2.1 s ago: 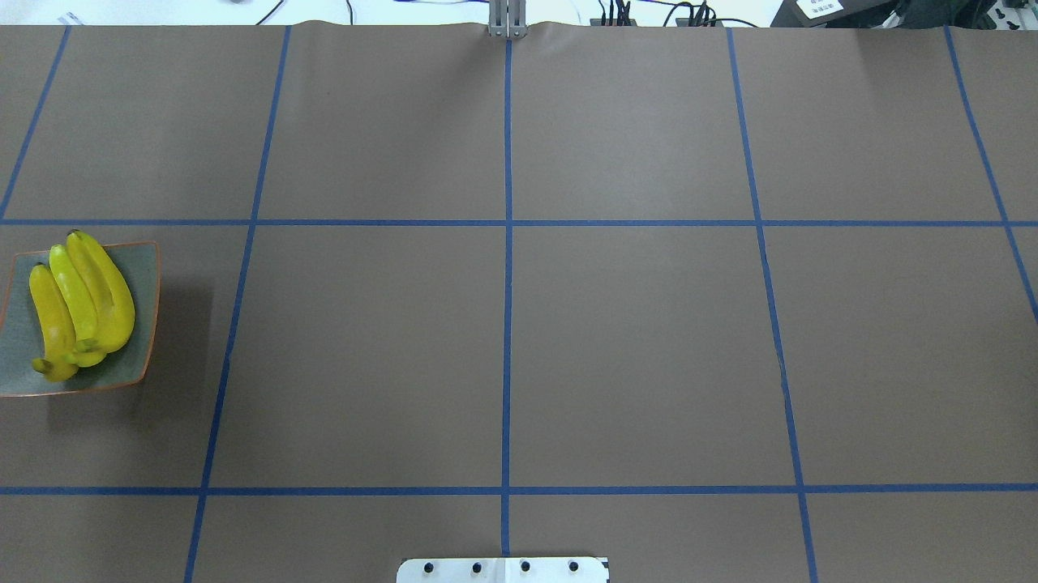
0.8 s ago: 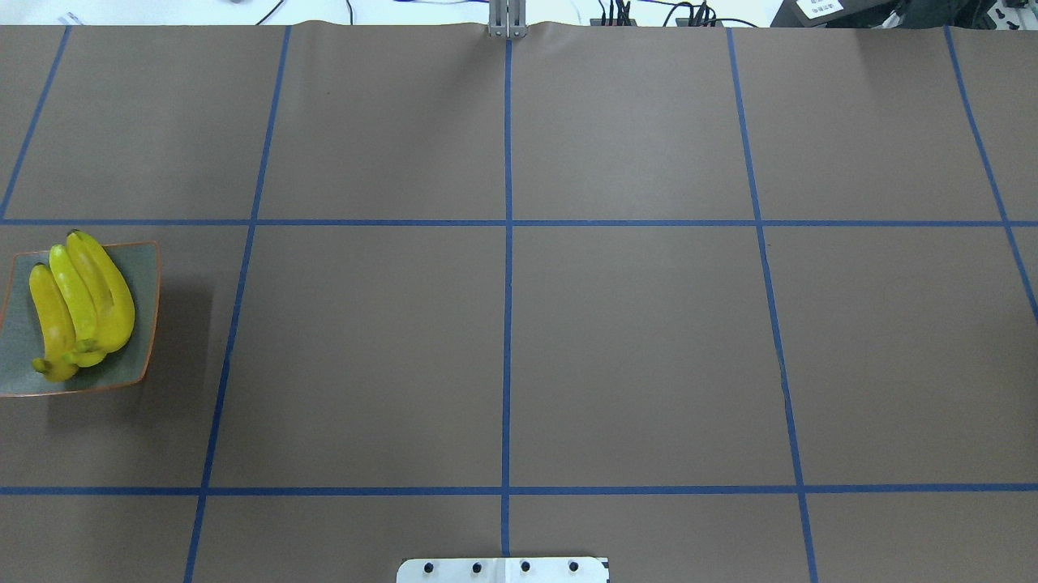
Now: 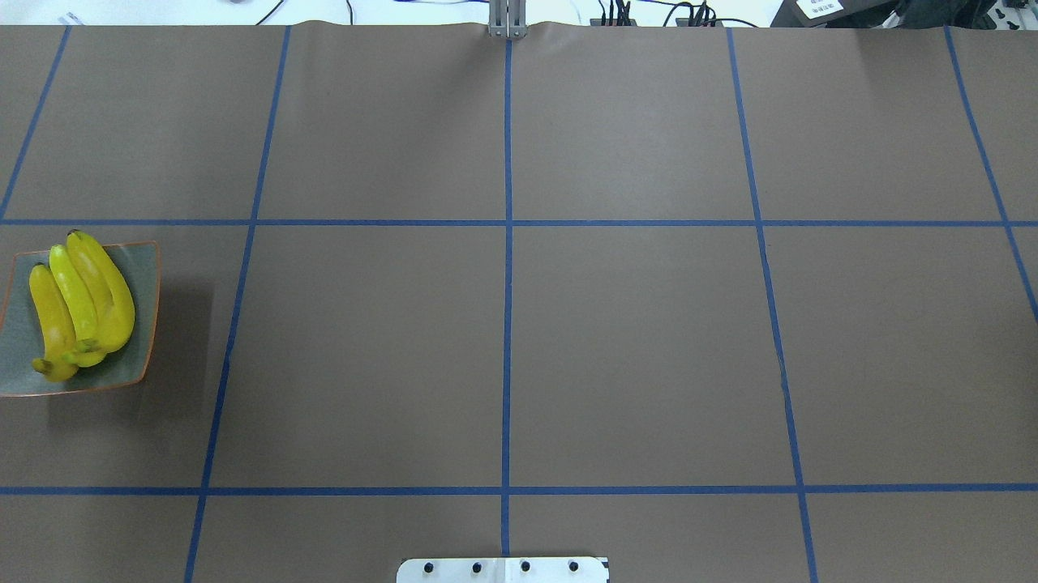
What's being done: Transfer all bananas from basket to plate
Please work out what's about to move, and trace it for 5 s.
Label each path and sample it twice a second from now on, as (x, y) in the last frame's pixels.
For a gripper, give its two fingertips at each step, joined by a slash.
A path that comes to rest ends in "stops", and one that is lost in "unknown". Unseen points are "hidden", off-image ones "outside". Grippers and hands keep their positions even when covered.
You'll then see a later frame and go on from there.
yellow banana: hidden hidden hidden hidden hidden hidden (999, 130) (894, 145) (764, 156) (683, 156) (626, 173)
robot's left gripper: outside outside outside outside outside outside (36, 118)/(80, 91) (147, 95)/(190, 58) (262, 97)/(307, 58) (342, 110)/(390, 73) (396, 129)/(446, 94)
robot's right gripper: outside outside outside outside outside outside outside (900, 181)/(921, 176) (758, 197)/(781, 200) (690, 199)/(715, 204) (618, 217)/(644, 222)

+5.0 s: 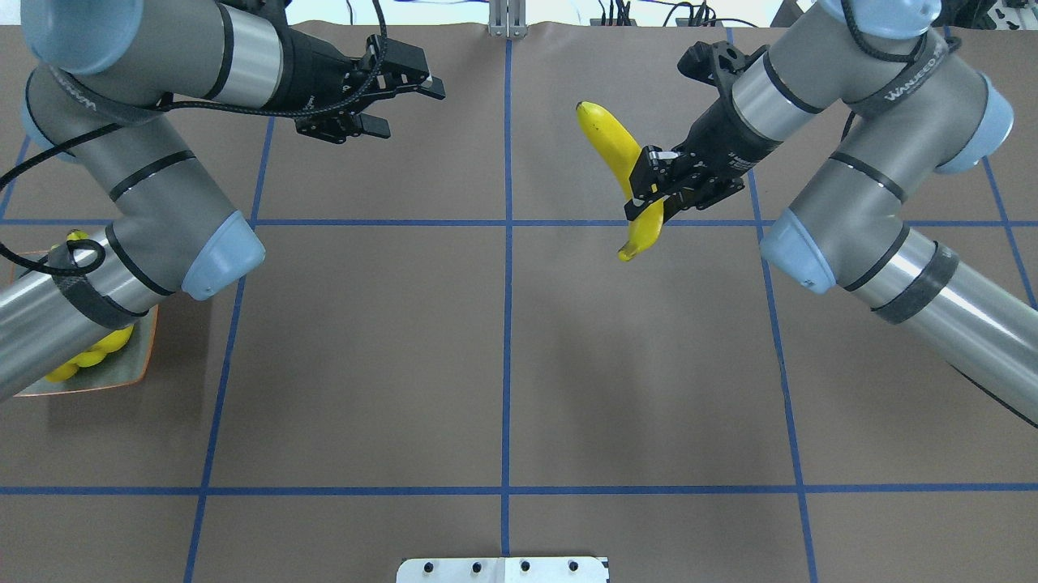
yellow banana: (626, 173) (568, 176) (536, 190) (527, 195) (520, 193) (513, 182) (510, 174) (509, 173) (511, 176) (508, 179) (483, 186)
robot's left gripper: (396, 129)/(446, 94) (431, 128)/(481, 94) (456, 136)/(503, 102) (471, 154)/(516, 115) (482, 164)/(525, 121) (492, 169)/(531, 130) (499, 171)/(535, 135) (500, 170)/(537, 134) (503, 171)/(538, 135) (518, 173)/(537, 154) (517, 176)/(536, 159)
robot's right gripper: (618, 217)/(644, 222) (560, 221)/(588, 233) (531, 235)/(560, 249) (520, 236)/(550, 250) (509, 228)/(540, 243) (499, 217)/(530, 235) (496, 212)/(527, 232) (496, 213)/(526, 234) (496, 215)/(527, 236) (496, 215)/(527, 236) (490, 202)/(543, 239)

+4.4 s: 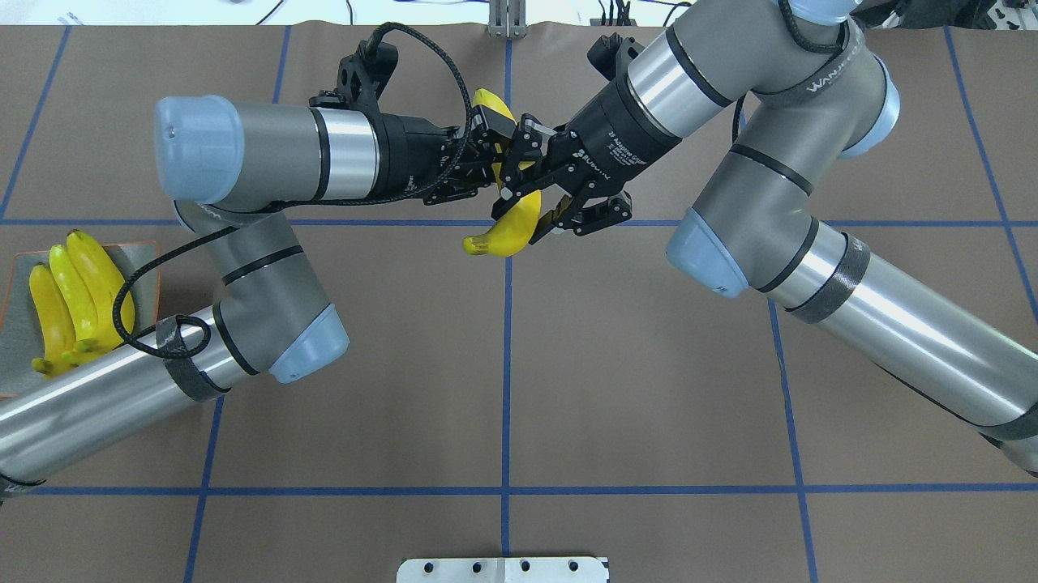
yellow banana: (511, 178) (486, 186) (454, 193) (311, 195) (167, 197) (112, 231) (99, 256) (105, 271) (111, 284) (115, 293) (124, 299)
robot's left gripper: (516, 172)/(538, 151) (518, 176)/(536, 158) (466, 185)/(483, 170) (307, 167)/(322, 153) (181, 184)/(199, 171) (120, 232)/(141, 220) (105, 253)/(127, 241) (119, 270)/(142, 258) (121, 278)/(144, 266) (121, 282)/(144, 271) (109, 287)/(152, 266)
robot's right gripper: (496, 215)/(527, 236) (488, 203)/(541, 239) (531, 202)/(588, 244) (588, 193)/(641, 236) (613, 167)/(663, 211) (625, 148)/(672, 194) (629, 151)/(675, 197) (632, 154)/(678, 199) (632, 154)/(678, 199) (631, 152)/(678, 198) (632, 146)/(679, 192)

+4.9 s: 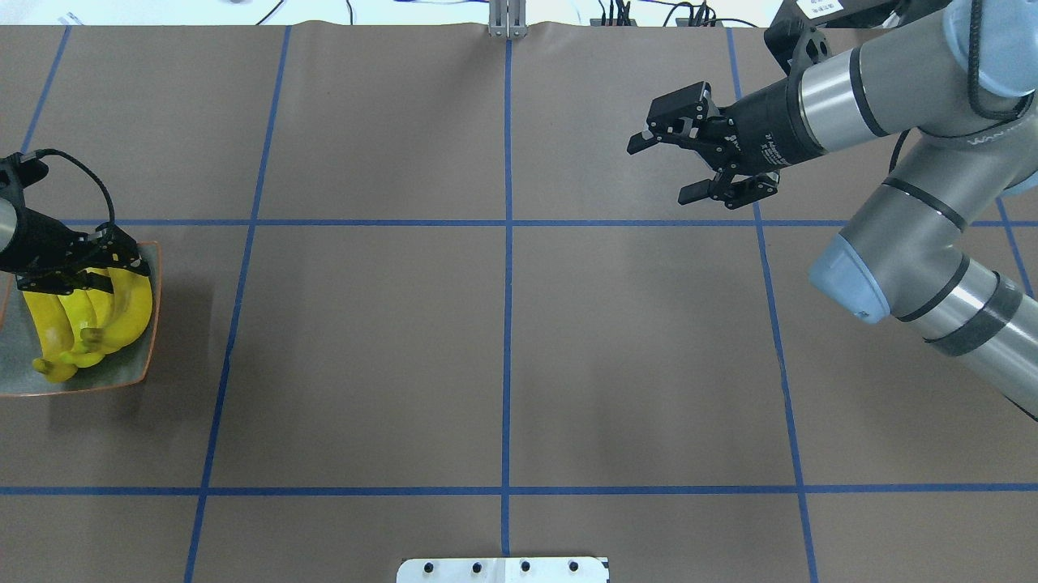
robot's left gripper: (115, 285)/(150, 268) (100, 282)/(153, 257) outside/(55, 217) outside outside outside outside outside outside outside outside
robot's right gripper: (632, 147)/(678, 194) (644, 133)/(690, 181) (758, 109)/(800, 153) (944, 173)/(993, 192) outside outside outside outside outside outside outside

